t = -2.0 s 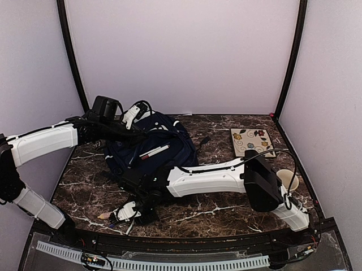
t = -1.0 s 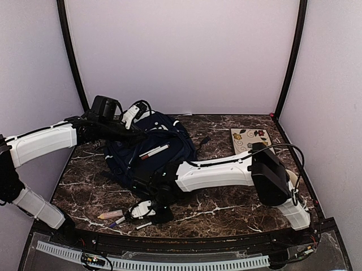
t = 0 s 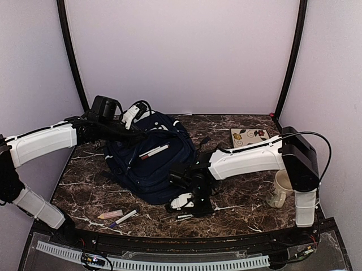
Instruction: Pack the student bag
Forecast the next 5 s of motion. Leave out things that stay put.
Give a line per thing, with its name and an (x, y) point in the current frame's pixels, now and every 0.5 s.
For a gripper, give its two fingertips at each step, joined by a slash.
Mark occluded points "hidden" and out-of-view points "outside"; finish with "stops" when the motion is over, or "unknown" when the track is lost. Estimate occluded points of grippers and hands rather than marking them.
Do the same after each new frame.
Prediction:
navy blue backpack: (152, 158) (152, 158) (152, 158) (152, 158) (152, 158) (152, 158) (153, 157) (160, 157) (169, 157) (174, 156) (174, 156)
thin white marker: (189, 216) (173, 190) (157, 164) (147, 158) (147, 158) (147, 158) (151, 156) (158, 156) (167, 157) (172, 156) (172, 156)
white marker with red cap: (155, 152) (155, 152) hidden hidden (155, 152) (155, 152) (157, 152) (164, 153) (173, 154) (178, 154) (178, 154)
robot's left gripper: (146, 136)/(147, 137) (146, 136)/(147, 137) (146, 136)/(147, 137) (146, 136)/(147, 137) (146, 137)/(147, 137) (148, 138)/(149, 138) (148, 134)/(151, 137) (124, 137)/(124, 137) (131, 159)/(131, 159) (139, 146)/(142, 146) (126, 146)/(135, 148)
robot's right gripper: (198, 216)/(198, 212) (191, 206)/(190, 204) (167, 163)/(167, 160) (164, 160)/(162, 151) (175, 141)/(177, 129) (170, 140)/(174, 125) (164, 135)/(165, 134) (183, 139)/(184, 138) (189, 142)/(190, 141) stops

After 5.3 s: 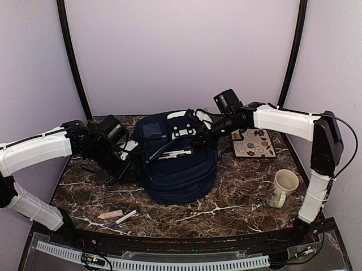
white marker with blue cap: (123, 219) (123, 219) (123, 219) (126, 219) (133, 220) (140, 221) hidden hidden hidden hidden hidden
robot's left gripper: (129, 176)/(137, 181) (122, 208)/(129, 212) (121, 215)/(127, 219) (121, 217)/(126, 220) (129, 218)/(132, 220) (141, 220)/(144, 223) (183, 204)/(185, 207) (183, 169)/(184, 172) (176, 153)/(177, 156) (179, 152)/(180, 157) (181, 154)/(184, 162)

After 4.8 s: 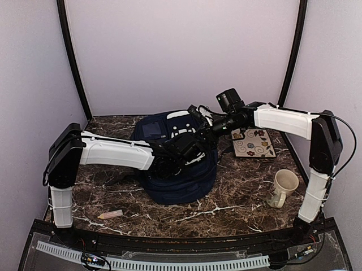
pink highlighter: (110, 215) (110, 215) (110, 215) (110, 215) (110, 215) (110, 215) (116, 207) (122, 200) (125, 196) stops
robot's left gripper: (178, 152)/(180, 158) (178, 157)/(183, 166) (111, 183)/(123, 188) (102, 201)/(114, 195) (101, 210)/(116, 204) (100, 217)/(116, 211) (104, 212)/(120, 205) (119, 190)/(136, 187) (120, 182)/(138, 182) (119, 182)/(132, 185) (120, 191)/(130, 194)

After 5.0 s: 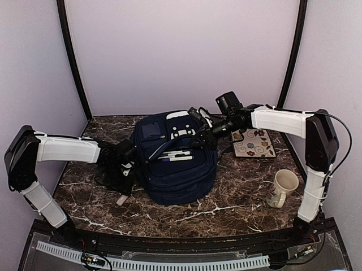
thin white marker: (172, 156) (172, 156) (172, 156) (172, 156) (172, 156) hidden hidden hidden (172, 156) (175, 157) (182, 159)
pink highlighter: (125, 196) (123, 196) (122, 195) (135, 186) (165, 168) hidden hidden hidden (177, 163) (178, 163) (183, 164)
robot's left gripper: (120, 191)/(130, 194) (121, 192)/(128, 194) (121, 193)/(126, 195) (125, 183)/(130, 185) (169, 161)/(173, 165) (176, 162)/(178, 167) (177, 159)/(178, 165) (176, 157)/(179, 167) (152, 158)/(161, 171) (137, 165)/(146, 171) (145, 173)/(152, 178)
robot's right gripper: (189, 144)/(189, 144) (189, 145)/(189, 144) (189, 145)/(189, 144) (189, 145)/(189, 144) (188, 145)/(189, 145) (188, 145)/(189, 145) (188, 145)/(189, 145) (188, 145)/(189, 145) (189, 145)/(189, 145) (193, 147)/(193, 147) (201, 152)/(200, 148)

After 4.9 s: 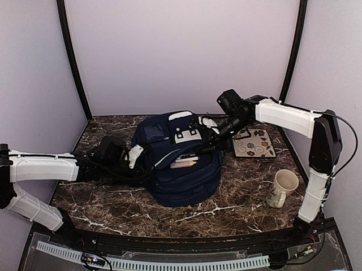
robot's left gripper: (145, 172)/(152, 178) (146, 173)/(151, 179) (143, 174)/(149, 180) (149, 175)/(153, 179) (151, 176)/(152, 177) (153, 181)/(153, 181) (162, 189)/(162, 189) (188, 190)/(188, 190) (202, 190)/(205, 195) (185, 182)/(188, 191) (178, 179)/(183, 188)
robot's right gripper: (200, 151)/(199, 149) (193, 135)/(191, 128) (186, 154)/(186, 150) (185, 161)/(186, 157) (184, 161)/(185, 157) (176, 162)/(178, 159) (168, 164)/(170, 161) (167, 165)/(169, 163) (170, 164)/(172, 161) (203, 154)/(206, 150) (201, 184)/(204, 178)

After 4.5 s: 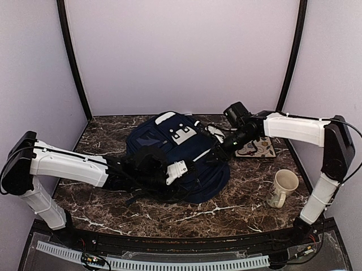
navy blue backpack: (178, 158) (178, 158) (178, 158) (178, 158) (178, 158) (178, 158) (178, 156) (174, 157) (169, 158) stops
robot's left gripper: (183, 182)/(186, 192) (179, 178)/(183, 188) (179, 179)/(183, 188) (177, 183)/(181, 192) (178, 168)/(188, 189) (186, 169)/(192, 185) (191, 176)/(191, 178) (179, 177)/(179, 178) (142, 160)/(155, 175) (169, 160)/(177, 177) (181, 166)/(184, 171)
robot's right gripper: (204, 162)/(207, 158) (201, 185)/(204, 179) (196, 189)/(199, 184) (198, 185)/(198, 184) (199, 181)/(200, 181) (200, 182)/(200, 181) (205, 177)/(206, 176) (220, 162)/(221, 162) (202, 167)/(202, 167) (199, 170)/(199, 170) (199, 170)/(199, 170)

